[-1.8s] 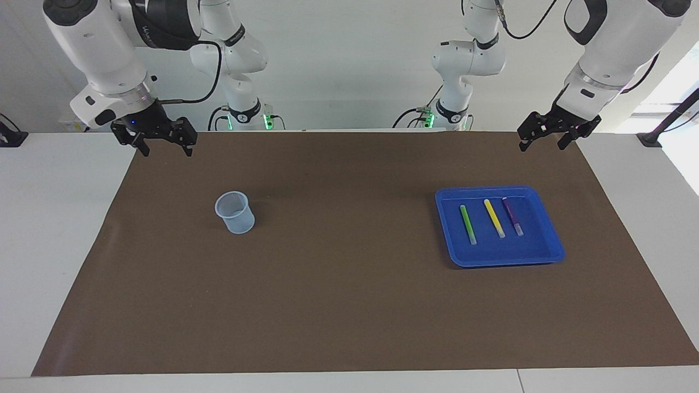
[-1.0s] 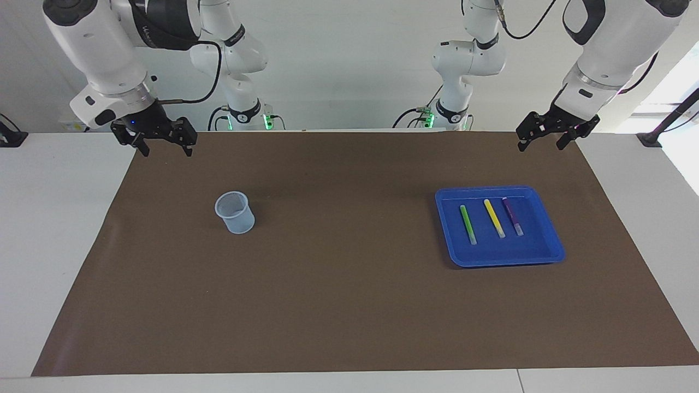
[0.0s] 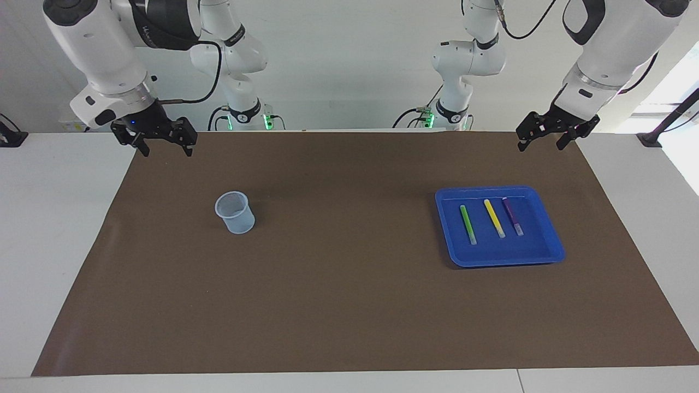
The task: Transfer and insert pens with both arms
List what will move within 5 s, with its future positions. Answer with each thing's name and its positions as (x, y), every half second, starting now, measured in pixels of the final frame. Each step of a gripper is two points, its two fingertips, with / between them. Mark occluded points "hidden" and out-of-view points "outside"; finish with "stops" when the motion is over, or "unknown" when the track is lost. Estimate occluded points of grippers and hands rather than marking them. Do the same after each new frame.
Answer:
purple pen: (512, 216) (512, 216) (512, 216) (512, 216) (512, 216) (513, 216) (514, 214) (511, 203) (471, 184) (405, 167) (369, 162)
robot's left gripper: (523, 148)/(559, 146) (511, 173)/(544, 170) (512, 204)/(542, 203) (510, 222)/(537, 221) (510, 224)/(532, 224) (513, 225)/(527, 225) (517, 226)/(522, 226) (517, 213)/(522, 212) (474, 192)/(477, 189) (412, 178)/(414, 173) (365, 170)/(366, 165)
robot's right gripper: (149, 153)/(189, 153) (149, 153)/(189, 153) (149, 153)/(189, 153) (149, 153)/(189, 153) (149, 153)/(189, 153) (149, 153)/(189, 153) (149, 153)/(189, 153) (149, 153)/(189, 153) (151, 150)/(190, 150) (183, 147)/(219, 141) (252, 144)/(282, 134)

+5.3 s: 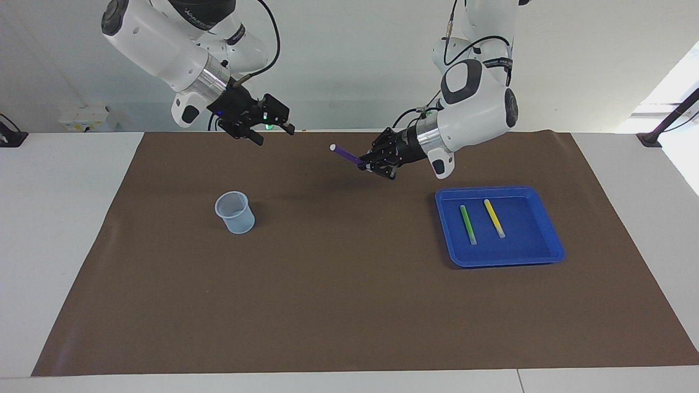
purple pen: (351, 158) (325, 153) (325, 149) (325, 148) (325, 148) (322, 148) (287, 153) (236, 163) (225, 191) (228, 198) (229, 199)
robot's left gripper: (345, 167)/(345, 162) (333, 160)/(332, 155) (334, 157)/(333, 151) (334, 156)/(333, 151) (334, 156)/(333, 151) (353, 170)/(344, 143) (390, 188)/(379, 159) (418, 190)/(418, 165) (469, 194)/(481, 177) (485, 210)/(510, 205) (486, 225)/(514, 225)
robot's right gripper: (280, 143)/(308, 133) (302, 151)/(330, 141) (308, 148)/(327, 141) (312, 148)/(324, 143) (316, 147)/(321, 145) (313, 147)/(319, 145) (277, 147)/(283, 145) (234, 162)/(241, 160) (219, 191)/(225, 189) (224, 197)/(230, 196) (220, 197)/(234, 193)

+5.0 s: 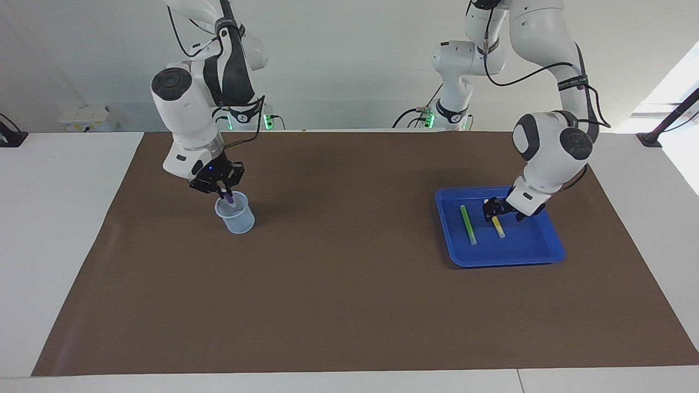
purple pen: (229, 199) (234, 217) stops
yellow pen: (494, 218) (494, 218) (496, 218) (495, 211) (489, 200) (452, 177) (397, 169) (377, 156) stops
robot's left gripper: (485, 225)/(514, 225) (487, 226)/(510, 227) (496, 227)/(501, 227) (496, 226)/(501, 226) (494, 211)/(498, 210) (454, 185)/(456, 182) (401, 180)/(402, 175) (379, 164)/(379, 159) stops
robot's right gripper: (220, 197)/(234, 193) (224, 195)/(247, 187) (261, 185)/(282, 173) (293, 173)/(314, 162) (321, 169)/(345, 159) (339, 163)/(363, 155) (346, 159)/(370, 150) (352, 158)/(375, 148) (354, 156)/(377, 147) (355, 153)/(373, 145) (353, 154)/(370, 147)

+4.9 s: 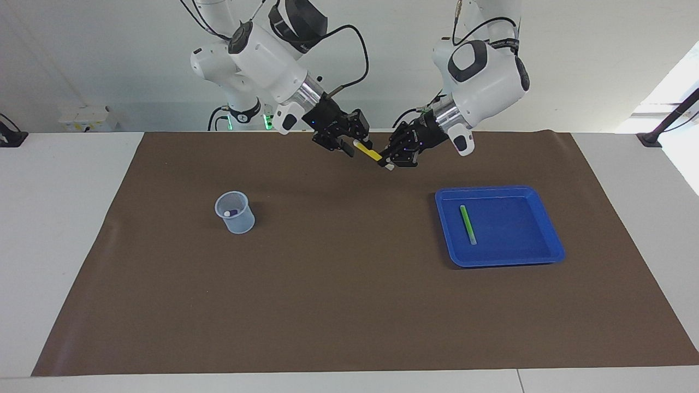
yellow pen: (374, 155) (372, 155) (371, 156) (336, 164) (248, 180) (228, 192) (235, 210) (237, 219) stops
robot's left gripper: (380, 164)/(379, 160) (379, 164)/(378, 159) (380, 167)/(379, 159) (406, 181)/(398, 155) (451, 192)/(448, 169) (479, 201)/(486, 183) (482, 202)/(506, 196) (485, 214)/(514, 214) (472, 225)/(501, 226) (463, 229)/(490, 228) (473, 231)/(478, 231)
robot's right gripper: (354, 154)/(371, 147) (362, 150)/(367, 148) (360, 151)/(366, 149) (313, 161)/(319, 159) (228, 178)/(234, 175) (224, 189)/(230, 185) (223, 192)/(230, 189) (225, 190)/(243, 180) (288, 174)/(307, 165) (311, 174)/(329, 167) (313, 173)/(331, 166)

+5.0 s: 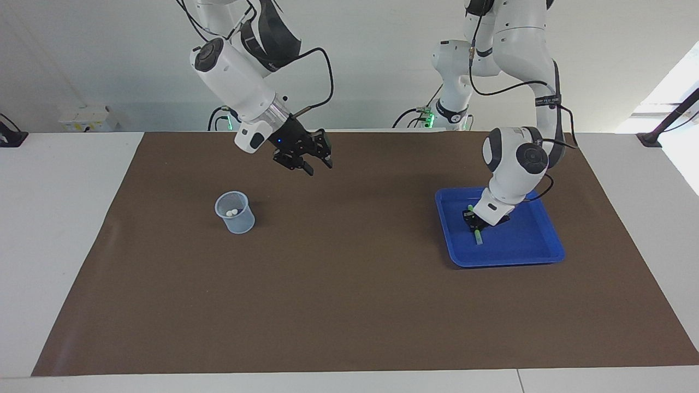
green pen: (475, 225) (475, 217) (448, 188) (398, 169) (376, 163) (375, 161) (374, 162) (373, 162) (372, 162) (372, 163) (365, 165)
robot's left gripper: (473, 231)/(478, 231) (475, 224)/(480, 223) (457, 195)/(460, 192) (398, 175)/(400, 171) (375, 170)/(376, 165) stops
robot's right gripper: (313, 173)/(331, 166) (313, 173)/(331, 166) (313, 172)/(332, 165) (327, 164)/(346, 156) (344, 158)/(363, 150) (347, 158)/(363, 151) (354, 154)/(369, 147) (352, 156)/(366, 150) (351, 157)/(362, 153) stops

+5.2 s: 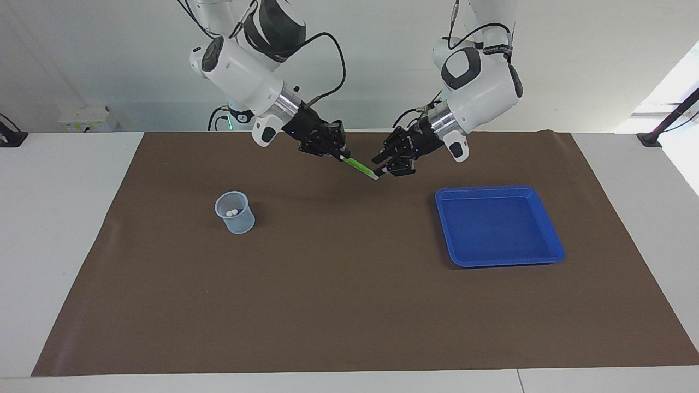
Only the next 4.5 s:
green pen: (358, 166) (282, 174) (231, 184) (229, 198) (238, 217) stops
robot's left gripper: (376, 174)/(374, 163) (385, 180)/(379, 153) (388, 181)/(382, 155) (414, 186)/(411, 162) (467, 177)/(479, 159) (501, 150)/(532, 143) (514, 129)/(551, 131) (515, 133)/(552, 134) stops
robot's right gripper: (344, 158)/(349, 156) (248, 153)/(254, 150) (220, 181)/(226, 177) (222, 188)/(227, 185) (209, 190)/(235, 175) (199, 172)/(235, 157) (169, 136)/(210, 126) (140, 130)/(183, 124) stops

